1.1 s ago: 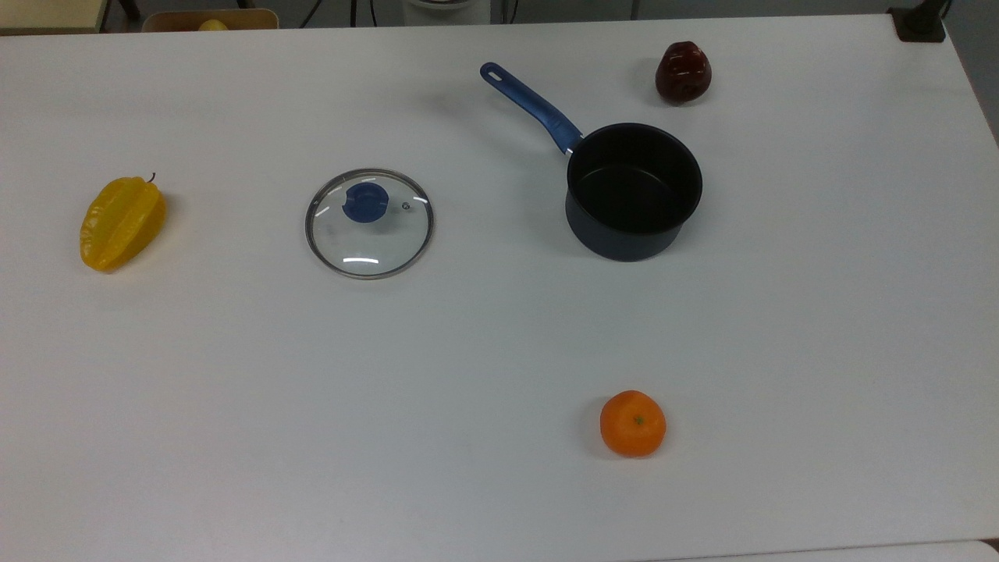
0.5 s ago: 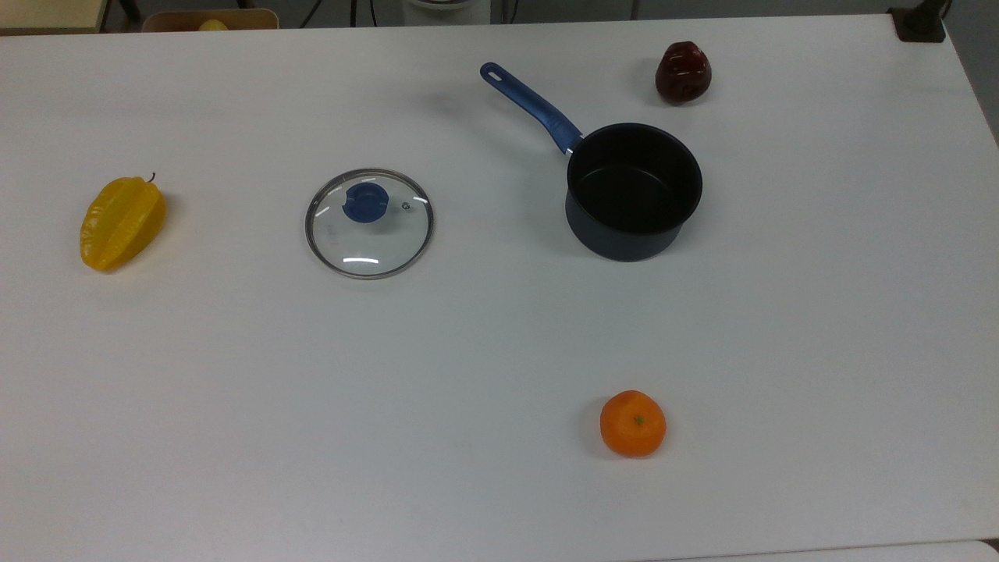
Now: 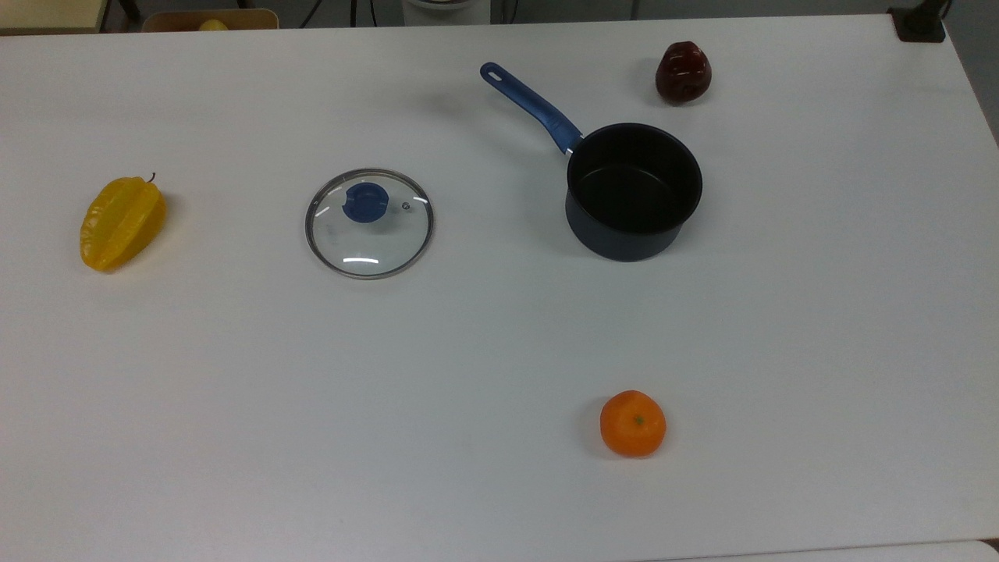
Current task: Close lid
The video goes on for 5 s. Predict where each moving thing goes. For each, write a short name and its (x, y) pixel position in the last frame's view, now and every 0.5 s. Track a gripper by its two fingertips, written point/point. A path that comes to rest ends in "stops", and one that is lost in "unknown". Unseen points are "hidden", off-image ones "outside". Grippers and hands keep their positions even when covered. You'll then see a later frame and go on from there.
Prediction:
glass lid with blue knob: (370, 223) (370, 223) (370, 223) (372, 224) (376, 226) (376, 228) (417, 213) (531, 189) (618, 175) (638, 176) (638, 182)
gripper: outside (298, 65)/(374, 74) (328, 155)/(396, 161) (336, 196)/(402, 201) (354, 210)/(401, 213) (354, 213)/(396, 216) (375, 198)/(421, 200) (505, 173)/(554, 170) (611, 155)/(657, 146) (629, 162)/(672, 155) (629, 166)/(672, 159)

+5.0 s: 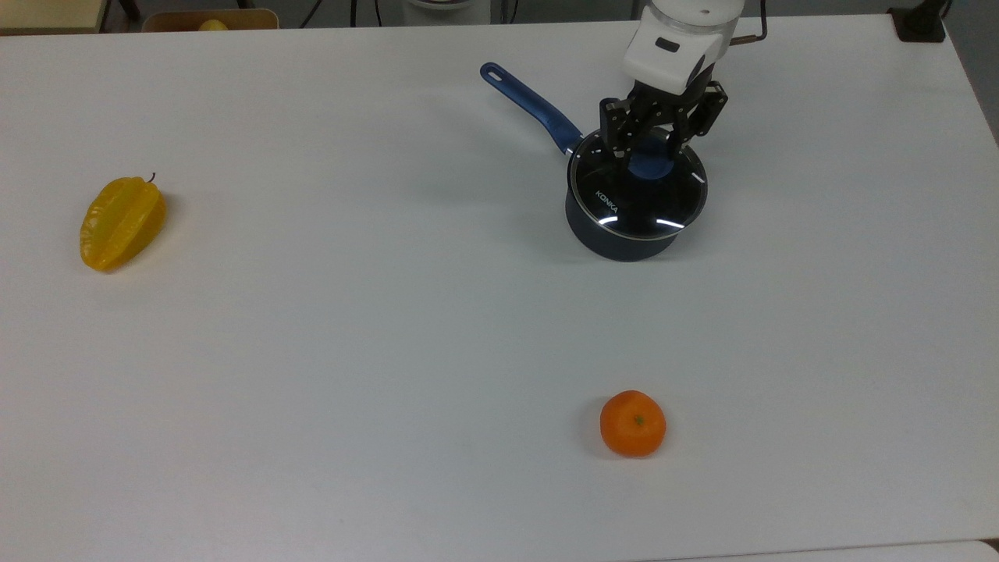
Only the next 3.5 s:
gripper: (629, 166)/(672, 159) (630, 164)/(673, 156) (625, 158)/(667, 152) (615, 155)/(673, 148) (584, 145)/(654, 140) (441, 80)/(522, 82) (322, 14)/(406, 26) outside

